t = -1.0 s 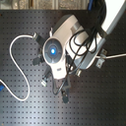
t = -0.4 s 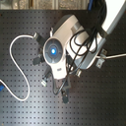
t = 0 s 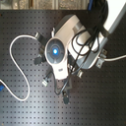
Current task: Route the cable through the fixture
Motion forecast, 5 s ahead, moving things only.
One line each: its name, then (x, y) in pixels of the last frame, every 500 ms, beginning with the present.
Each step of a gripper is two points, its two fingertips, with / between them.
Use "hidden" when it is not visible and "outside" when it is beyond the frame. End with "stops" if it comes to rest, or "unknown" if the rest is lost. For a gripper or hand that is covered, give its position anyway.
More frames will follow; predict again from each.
robot's right gripper: (59, 57)/(59, 56) (61, 57)/(61, 56) (61, 59)/(61, 58) (61, 59)/(61, 58) (63, 63)/(63, 61) (62, 60)/(62, 59) (63, 58)/(63, 56) (66, 58)/(67, 57) (66, 58)/(67, 57) (66, 56)/(66, 55) (65, 55)/(66, 55)

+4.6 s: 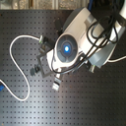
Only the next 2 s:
robot's right gripper: (65, 56)/(66, 55) (66, 55)/(67, 55) (71, 55)/(72, 55) (70, 52)/(71, 53) (69, 51)/(70, 51)

